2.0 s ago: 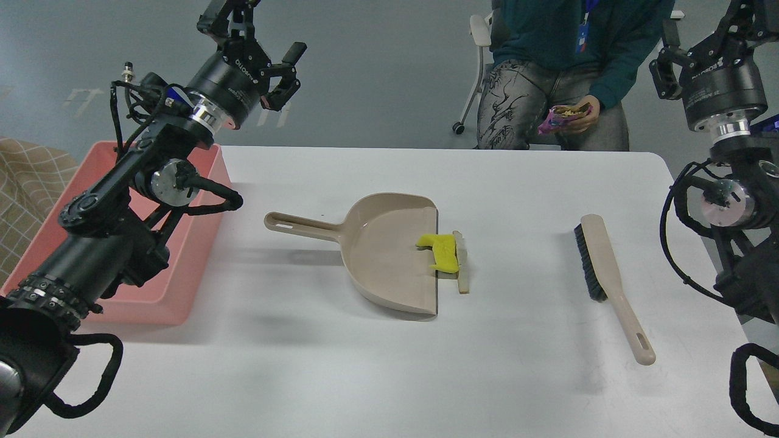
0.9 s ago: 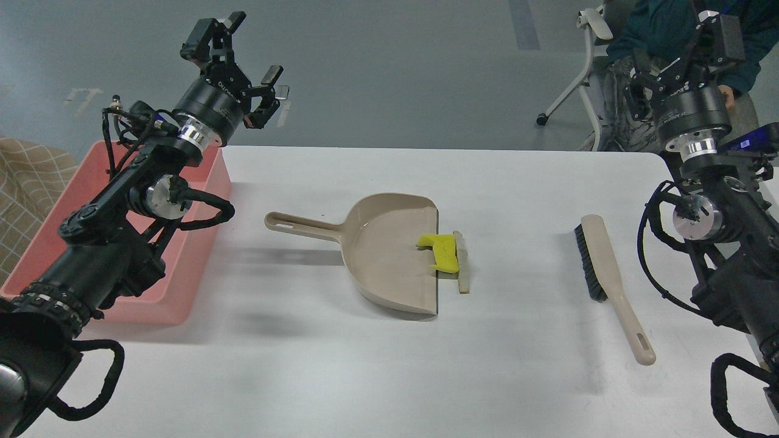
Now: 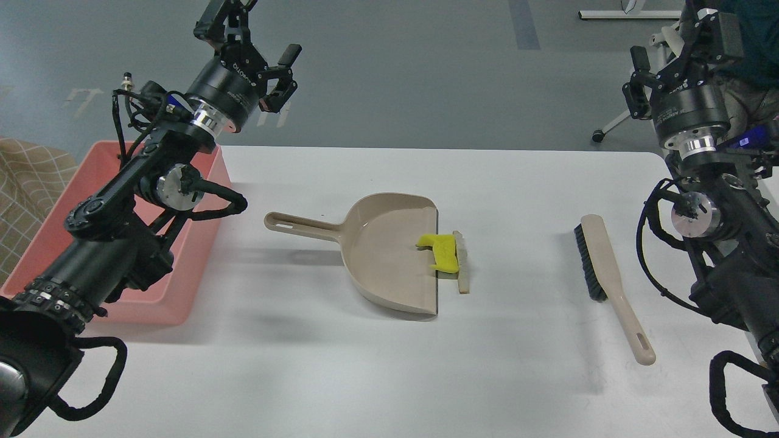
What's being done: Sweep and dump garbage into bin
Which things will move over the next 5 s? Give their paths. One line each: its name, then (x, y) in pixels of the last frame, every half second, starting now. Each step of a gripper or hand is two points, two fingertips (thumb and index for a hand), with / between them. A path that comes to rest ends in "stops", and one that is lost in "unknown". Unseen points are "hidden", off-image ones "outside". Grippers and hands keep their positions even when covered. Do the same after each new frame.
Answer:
robot's left gripper: outside/(296, 44) outside/(293, 38) outside/(297, 34) (260, 46)/(270, 90) (308, 179)/(296, 200) (316, 221)/(299, 242) (311, 225)/(295, 248) (318, 213)/(303, 235) (314, 214)/(311, 220) (312, 218)/(312, 218) (310, 206)/(310, 206)
robot's right gripper: outside/(640, 45) outside/(641, 41) outside/(648, 38) outside/(648, 39) outside/(641, 43) outside/(645, 43) outside/(644, 43) outside/(645, 43) outside/(646, 43) outside/(647, 43) outside/(700, 22)

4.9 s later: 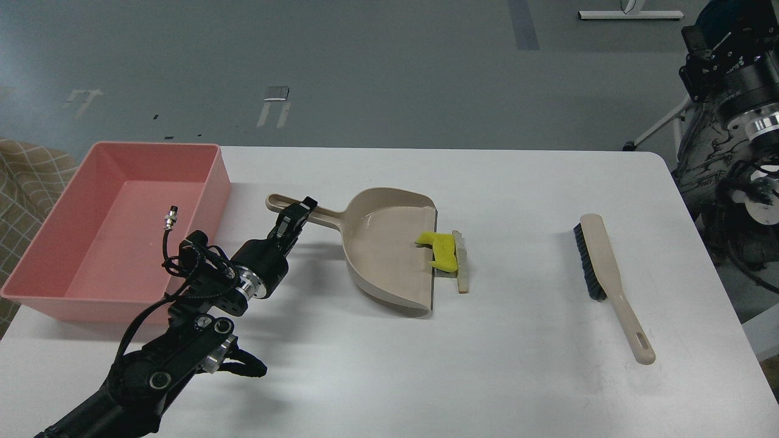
beige dustpan: (381, 242) (382, 241) (389, 235) (392, 230) (388, 233) stops
yellow and green sponge piece: (442, 252) (442, 251) (451, 247) (459, 246) stops
triangular bread slice: (461, 262) (461, 262) (470, 260) (478, 260) stops
seated person's hand: outside outside outside outside outside outside outside outside outside (685, 96)/(694, 109) (679, 125)/(683, 133)
robot's left gripper: (310, 206)/(310, 206) (311, 205)/(311, 205) (314, 201)/(314, 201) (321, 191)/(321, 191) stops
robot's right gripper: outside/(691, 24) (735, 122)/(740, 163) (721, 290)/(755, 318) (650, 305)/(678, 323) (616, 310)/(645, 328) (597, 315)/(617, 328) (605, 314)/(626, 327) (618, 316)/(641, 329) (613, 317)/(635, 329) (619, 322)/(619, 322) (621, 313)/(621, 313)

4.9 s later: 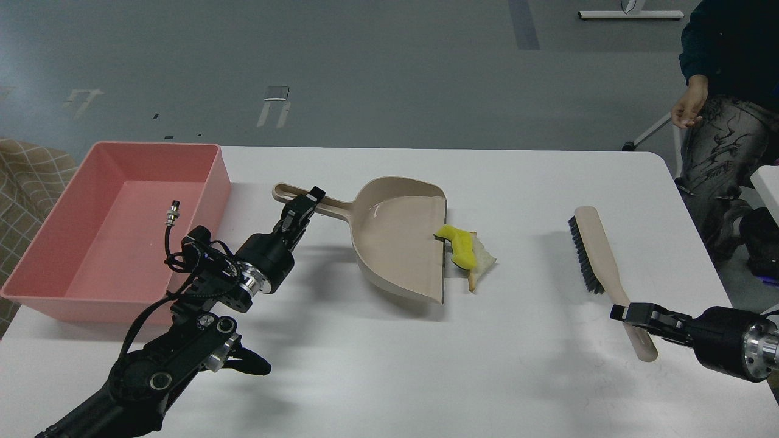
beige dustpan: (389, 235) (389, 246) (388, 252) (388, 252) (389, 253) (389, 234) (330, 159) (209, 139) (104, 174) (60, 109) (150, 51)
beige hand brush: (605, 273) (587, 270) (553, 271) (484, 269) (457, 245) (534, 218) (594, 231) (595, 248) (589, 251) stops
yellow and green sponge piece: (459, 246) (456, 248) (454, 249) (424, 256) (393, 263) (385, 248) (330, 176) (211, 155) (137, 204) (154, 232) (183, 236)
triangular bread slice: (480, 260) (480, 260) (480, 260) (449, 258) (411, 254) (399, 235) (344, 162) (229, 139) (152, 183) (137, 212) (139, 220)
seated person's hand: (674, 119)/(682, 128) (700, 151)/(687, 158) (716, 158)/(688, 166) (750, 142)/(731, 161) (774, 153)/(763, 170) (774, 167)/(758, 183) (770, 173)/(752, 192) (771, 174)/(753, 195) outside outside outside
robot's left gripper: (319, 196)/(319, 196) (317, 201)/(317, 201) (321, 215)/(321, 215) (322, 213)/(322, 213) (323, 214)/(323, 214) (317, 208)/(317, 208) (266, 127)/(266, 127) (93, 107)/(93, 107) outside outside outside
robot's right gripper: (618, 317)/(618, 317) (607, 310)/(607, 310) (570, 317)/(570, 317) (504, 316)/(504, 316) (448, 296)/(448, 296) (551, 250)/(551, 250) (607, 285)/(607, 285) (603, 292)/(603, 292) (599, 295)/(599, 295) stops

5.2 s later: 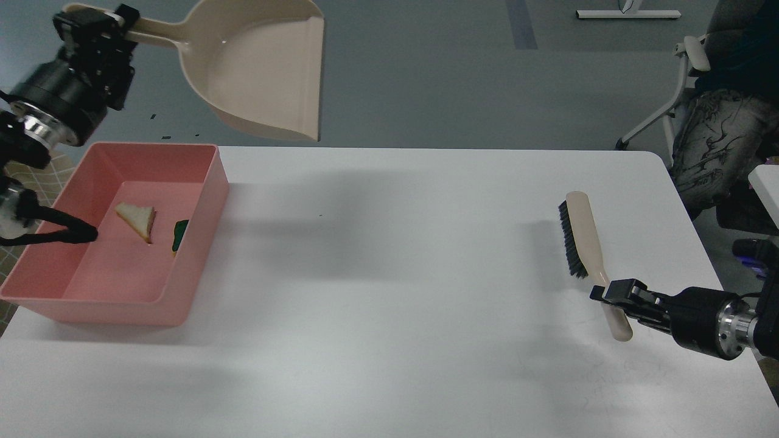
beige dustpan: (247, 62) (372, 185) (387, 218) (388, 221) (388, 220) (388, 222) (385, 237) stops
beige hand brush: (589, 255) (591, 265) (588, 273) (588, 274) (577, 279) stops
seated person's hand: outside outside outside outside outside outside outside outside (735, 179)/(728, 193) (766, 172)/(754, 198) (766, 170)/(753, 196)
robot's left gripper: (140, 23)/(140, 23) (308, 151)/(308, 151) (312, 180)/(312, 180) (316, 181)/(316, 181) (316, 179)/(316, 179) (316, 181)/(316, 181) (316, 198)/(316, 198) (318, 195)/(308, 219) (314, 217)/(300, 244) (254, 207)/(245, 235) (246, 176)/(244, 208)
robot's right gripper: (598, 298)/(598, 298) (600, 307)/(600, 307) (598, 314)/(598, 314) (591, 310)/(606, 322) (601, 303)/(635, 330) (680, 252)/(716, 282) (706, 108)/(717, 155) (730, 10)/(710, 71) outside/(721, 46) outside/(727, 26) outside/(720, 35)

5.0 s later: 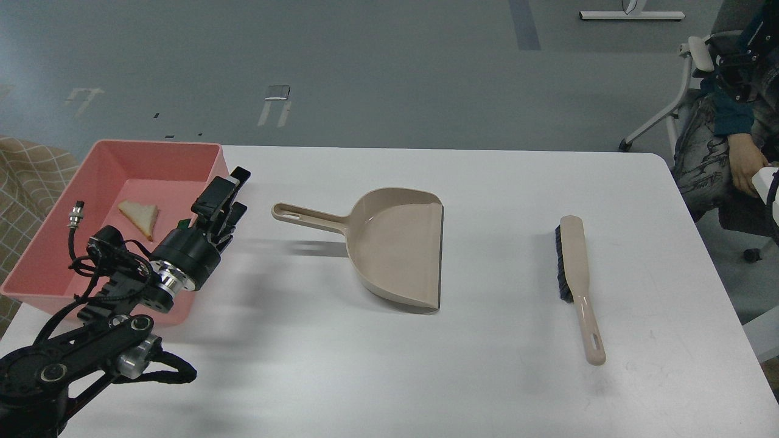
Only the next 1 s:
robot's left gripper: (245, 175)/(243, 206) (154, 53)/(183, 100) outside
robot's right gripper: outside/(719, 35) outside/(711, 38) outside/(716, 3)

